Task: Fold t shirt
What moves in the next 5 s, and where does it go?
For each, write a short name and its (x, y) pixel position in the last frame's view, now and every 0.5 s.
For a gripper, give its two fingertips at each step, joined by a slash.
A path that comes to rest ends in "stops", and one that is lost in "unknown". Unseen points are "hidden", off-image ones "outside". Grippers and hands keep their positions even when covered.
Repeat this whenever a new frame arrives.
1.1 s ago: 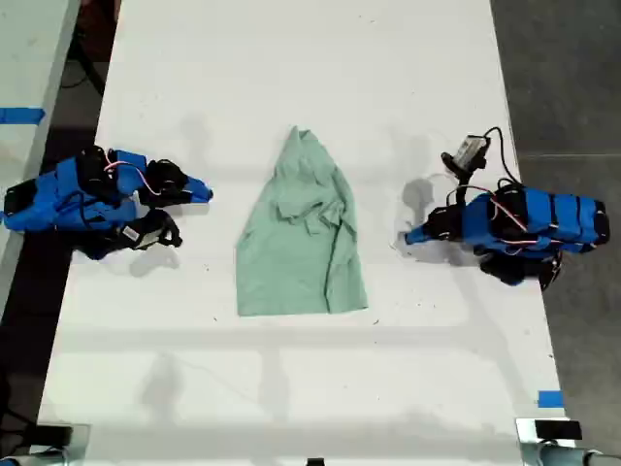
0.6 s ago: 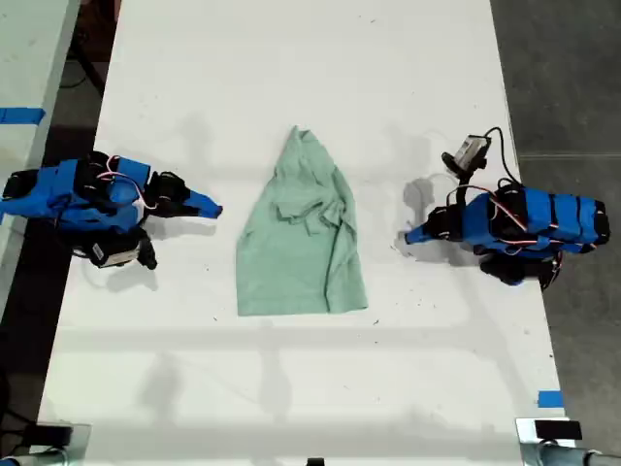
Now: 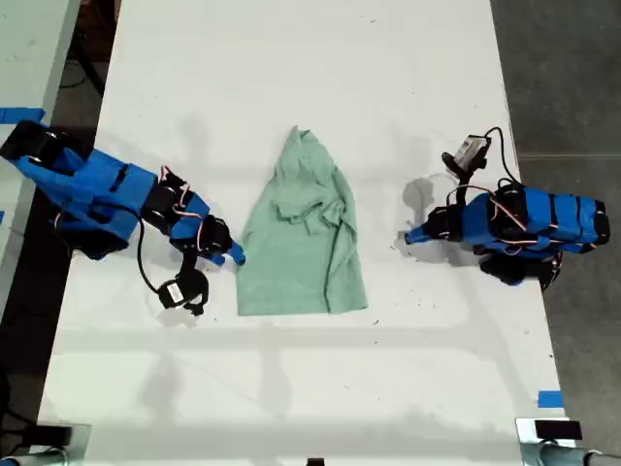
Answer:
robot's left gripper: (227, 263)/(238, 263) (242, 281)/(257, 281) (239, 284)/(254, 281) (246, 284)/(262, 282) (243, 280)/(243, 280) (268, 279)/(269, 279) (290, 272)/(292, 272) (294, 272)/(311, 272) (219, 232)/(219, 232) (215, 224)/(215, 224) (212, 200)/(212, 199)

